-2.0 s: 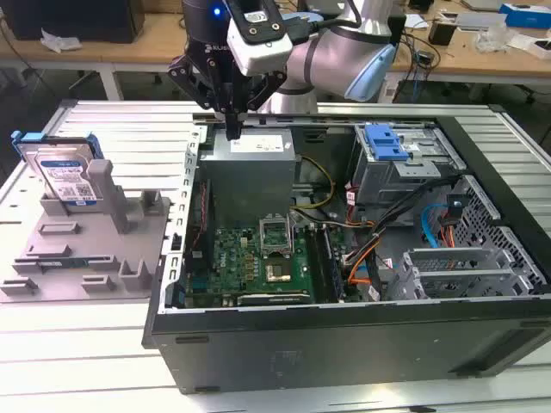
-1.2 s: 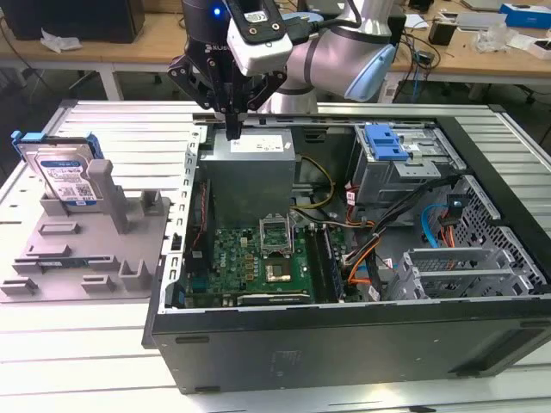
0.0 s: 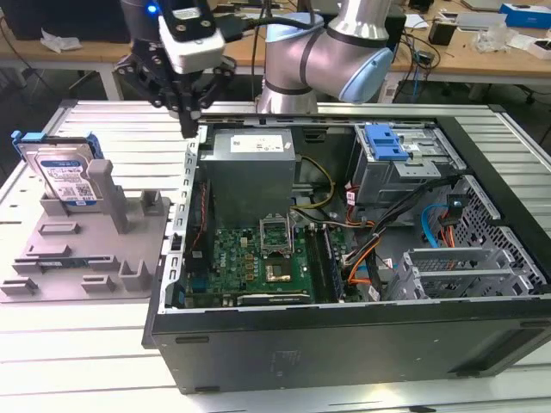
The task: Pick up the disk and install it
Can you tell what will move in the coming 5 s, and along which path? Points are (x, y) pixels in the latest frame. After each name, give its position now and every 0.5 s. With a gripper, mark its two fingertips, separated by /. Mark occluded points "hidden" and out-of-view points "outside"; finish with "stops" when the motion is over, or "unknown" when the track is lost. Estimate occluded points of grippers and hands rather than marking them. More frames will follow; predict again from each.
gripper: (200, 138)/(199, 138) (166, 137)/(166, 137) (140, 136)/(139, 136) (117, 131)/(117, 131) (101, 127)/(101, 127) (86, 123)/(86, 123) (72, 119)/(71, 119) stops

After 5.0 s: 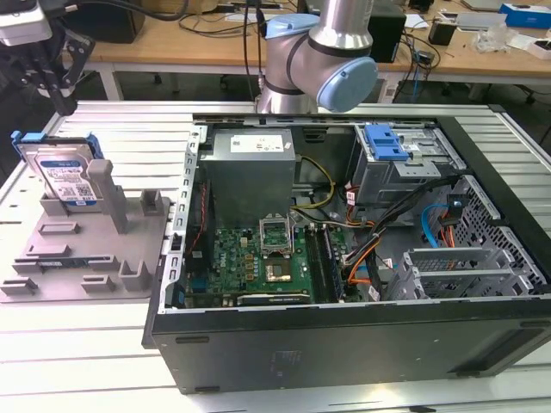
gripper: (68, 118)/(67, 118) (67, 118)/(67, 119) (67, 119)/(66, 119) (66, 120)/(66, 120) (73, 118)/(58, 122) (79, 115)/(49, 125) (78, 115)/(49, 126) (76, 115)/(50, 128) (74, 115)/(50, 130) stops

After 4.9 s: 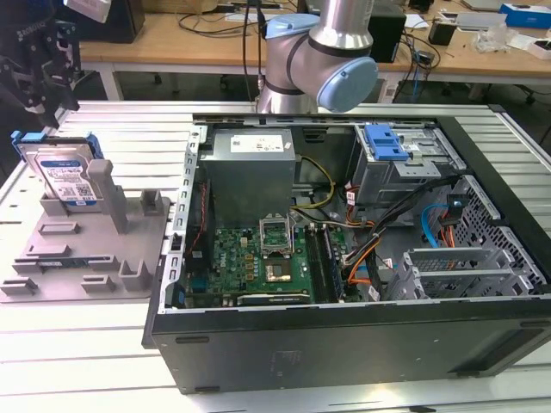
gripper: (70, 116)/(51, 132) (68, 116)/(52, 133) (68, 117)/(54, 133) (69, 116)/(55, 133) (70, 116)/(58, 133) (64, 117)/(52, 133) (62, 113)/(50, 129) (58, 110)/(46, 125) (46, 113)/(34, 128) (41, 118)/(31, 133) (40, 121)/(31, 136)

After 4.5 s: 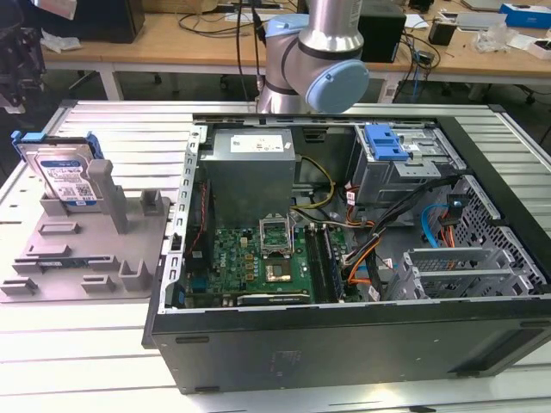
gripper: (41, 118)/(31, 133) (40, 121)/(31, 136) (36, 123)/(28, 138) (37, 125)/(29, 140) (38, 128)/(30, 143) (38, 132)/(31, 147) (40, 137)/(32, 152) stops

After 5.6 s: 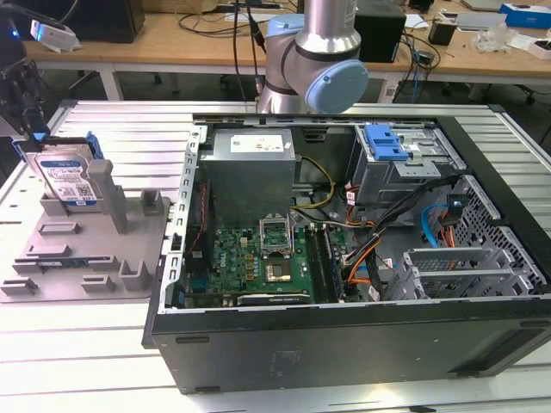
gripper: (42, 142)/(34, 158) (43, 144)/(35, 159) (43, 145)/(36, 160) (44, 146)/(36, 162) (45, 147)/(37, 163) (46, 149)/(38, 164) (47, 151)/(39, 166) stops

